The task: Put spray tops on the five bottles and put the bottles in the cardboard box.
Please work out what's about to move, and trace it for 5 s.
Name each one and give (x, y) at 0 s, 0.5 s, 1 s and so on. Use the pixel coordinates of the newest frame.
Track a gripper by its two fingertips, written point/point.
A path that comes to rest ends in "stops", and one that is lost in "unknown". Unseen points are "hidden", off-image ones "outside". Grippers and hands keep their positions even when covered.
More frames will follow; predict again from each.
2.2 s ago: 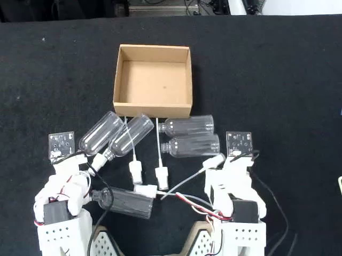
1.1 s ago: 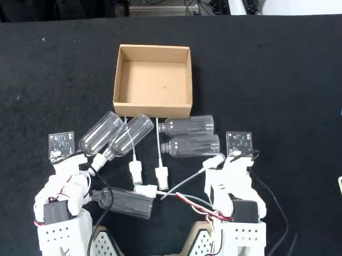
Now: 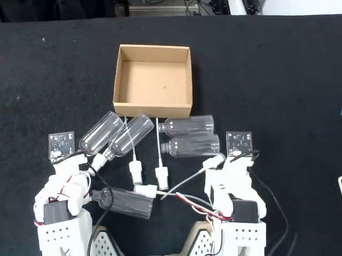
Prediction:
clear plastic bottle: (192, 146) (192, 146) (192, 146) (192, 146) (192, 146) (192, 146) (191, 146) (194, 139) (242, 127) (291, 157) (298, 160)
white spray top with tube: (201, 171) (201, 171) (201, 171) (201, 171) (201, 171) (201, 171) (202, 173) (206, 180) (212, 187) stops
left gripper: (75, 170)/(80, 171) (69, 166)/(75, 167) (51, 152)/(59, 153) (36, 144)/(61, 131) (46, 151)/(68, 139) stops
right gripper: (227, 163)/(234, 163) (227, 157)/(235, 157) (240, 130)/(253, 130) (252, 122)/(284, 117) (196, 139)/(214, 113) (185, 153)/(195, 123) (187, 160)/(192, 133) (191, 150)/(197, 129) (234, 137)/(249, 117) (283, 164)/(301, 149) (289, 163)/(309, 153)

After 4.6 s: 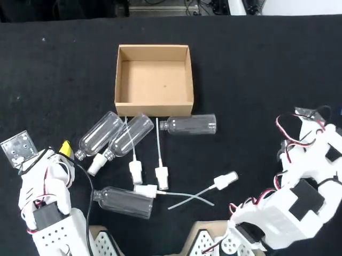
clear plastic bottle: (298, 164) (299, 159) (299, 154) (299, 148) (275, 149) (250, 150) (240, 151) stops
white spray top with tube: (103, 156) (103, 156) (103, 156) (103, 156) (103, 156) (103, 156) (103, 156) (103, 157) (101, 158) (82, 148) (50, 155)
left gripper: (47, 152)/(67, 140) (46, 151)/(66, 139) (45, 150)/(65, 138) (44, 149)/(65, 138) (63, 151)/(83, 148) (82, 152)/(101, 158) (91, 155)/(108, 165) (93, 159)/(108, 169) (94, 163)/(104, 171) (73, 155)/(81, 163) (40, 164)/(50, 171)
right gripper: (290, 171)/(308, 157) (288, 161)/(309, 153) (287, 151)/(310, 148) (286, 142)/(311, 144) (262, 142)/(287, 144) (239, 143)/(262, 144) (229, 143)/(252, 144) stops

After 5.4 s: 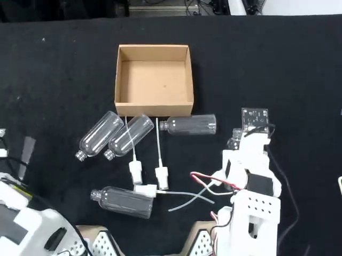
clear plastic bottle: (236, 154) (236, 154) (236, 154) (236, 154) (236, 154) (236, 154) (236, 149) (237, 136) (163, 116) (148, 124) (148, 124)
white spray top with tube: (22, 174) (27, 184) (29, 191) (29, 190) (29, 190) (29, 190) hidden hidden (20, 107) (94, 49) (104, 51)
left gripper: (14, 185)/(26, 189) (9, 185)/(15, 195) (4, 187)/(4, 202) (5, 190)/(11, 196) (18, 196)/(29, 178) (19, 194)/(30, 180) (16, 190)/(25, 181) outside (4, 80)/(14, 74) (81, 30)/(105, 27) (92, 34)/(115, 31)
right gripper: (226, 147)/(248, 148) (226, 147)/(248, 148) (226, 147)/(248, 148) (226, 147)/(248, 148) (226, 147)/(248, 148) (226, 147)/(248, 148) (226, 141)/(249, 142) (226, 127)/(250, 127) (146, 111)/(174, 101) (129, 122)/(155, 109) (129, 122)/(155, 109)

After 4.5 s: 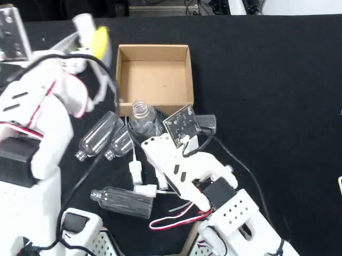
cardboard box: (154, 81) (154, 81) (154, 81) (154, 81) (154, 81) (154, 81) (154, 81) (154, 81) (162, 86) stops
clear plastic bottle: (148, 124) (148, 124) (148, 124) (147, 124) (164, 113) (184, 91) (183, 84) (178, 84) (181, 96) (203, 103) (219, 119)
clear plastic bottle: (189, 125) (189, 125) (189, 125) (189, 125) (189, 125) (189, 125) (189, 125) (189, 126) (190, 149) stops
white spray top with tube: (94, 49) (104, 51) (114, 54) (129, 83) (163, 94) (190, 67) (188, 61) (179, 63) (182, 75) (208, 80) (227, 97)
left gripper: (81, 30)/(105, 27) (92, 34)/(115, 31) (103, 37)/(126, 35) (104, 51)/(137, 51) (70, 70)/(112, 63) (47, 101)/(80, 86) (54, 118)/(80, 105) (57, 122)/(81, 110) (59, 121)/(84, 109) (73, 95)/(98, 88) (96, 78)/(119, 75)
right gripper: (129, 122)/(155, 109) (129, 122)/(155, 109) (129, 122)/(155, 109) (129, 122)/(155, 109) (147, 106)/(176, 99) (169, 78)/(199, 80) (169, 72)/(197, 72) (166, 73)/(191, 69) (168, 85)/(194, 81) (189, 89)/(219, 90) (206, 106)/(236, 107)

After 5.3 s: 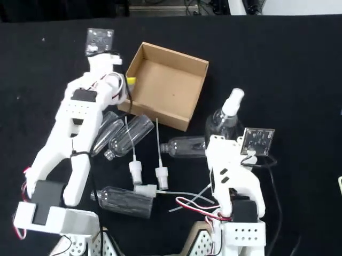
cardboard box: (162, 86) (162, 86) (152, 87) (142, 87) (140, 88) (142, 90) (144, 91) (145, 100) (144, 108) (139, 110) (135, 111)
clear plastic bottle: (100, 135) (100, 135) (97, 140) (93, 144) (91, 146) (91, 146) (91, 146) (86, 146) (82, 145) (80, 145) (79, 146)
clear plastic bottle: (130, 137) (130, 137) (129, 141) (128, 145) (128, 147) (128, 149) (129, 151) (129, 155) (129, 158) (128, 160) (128, 162)
clear plastic bottle: (123, 202) (123, 202) (123, 206) (123, 210) (122, 212) stops
white spray top with tube: (134, 159) (134, 159) (134, 164) (135, 168) (136, 172) (138, 174) (139, 177) (139, 184) (139, 189) stops
white spray top with tube: (161, 164) (161, 164) (161, 164) (161, 164) (161, 164) (161, 164) (161, 165) (160, 178) (160, 189) (160, 190) (159, 194)
white spray top with tube: (162, 194) (162, 194) (163, 195) (164, 197) (164, 199) (165, 201) (166, 203) (169, 212) (172, 220) (172, 221) (174, 225)
left gripper: (112, 80)/(136, 79) (119, 91)/(136, 93) (112, 92)/(126, 94) (105, 93)/(115, 95) (103, 94)/(111, 95) (105, 94)/(112, 95) (106, 93)/(113, 94) (108, 94)/(115, 96) (108, 96)/(115, 98) (101, 100)/(108, 101) (96, 100)/(103, 101)

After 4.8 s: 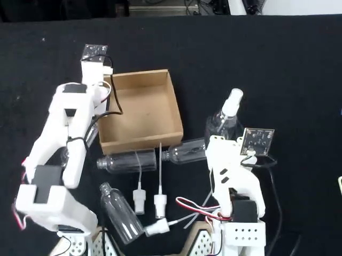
cardboard box: (139, 111) (129, 109) (133, 111) (136, 112) (138, 113) (144, 114) (147, 114) stops
clear plastic bottle: (221, 130) (222, 129) (222, 129) (222, 129) (222, 129) (222, 129) (210, 118) (206, 106) (230, 88) (206, 84) (176, 89)
clear plastic bottle: (191, 151) (190, 150) (193, 150) (194, 151) (196, 153) (198, 155) stops
clear plastic bottle: (122, 213) (125, 212) (125, 212) (125, 212) (125, 212) (130, 209) (133, 206) stops
white spray top with tube: (229, 110) (230, 108) (230, 108) (230, 108) (230, 108) (230, 108) (218, 102) (216, 97) (240, 72) (212, 61) (177, 67)
white spray top with tube: (139, 190) (142, 189) (142, 189) (142, 189) (142, 190) (148, 190) (151, 190) stops
white spray top with tube: (160, 191) (158, 198) (158, 198) (158, 198) (158, 198) (163, 198) stops
white spray top with tube: (173, 222) (174, 229) stops
left gripper: (100, 101)/(107, 102) (90, 98)/(97, 99) (89, 101)/(96, 102) (90, 106)/(96, 107) (94, 111)/(100, 113) (99, 113)/(106, 114) (90, 117)/(96, 118) (75, 127)/(81, 127) (69, 140)/(75, 139) (67, 145)/(74, 144) (67, 145)/(74, 144)
right gripper: (207, 118)/(238, 118) (209, 116)/(239, 117) (209, 116)/(239, 117) (209, 116)/(239, 117) (209, 116)/(239, 117) (209, 116)/(239, 117) (196, 109)/(227, 107) (191, 99)/(225, 95) (215, 75)/(251, 74) (192, 70)/(224, 71) (162, 76)/(189, 74)

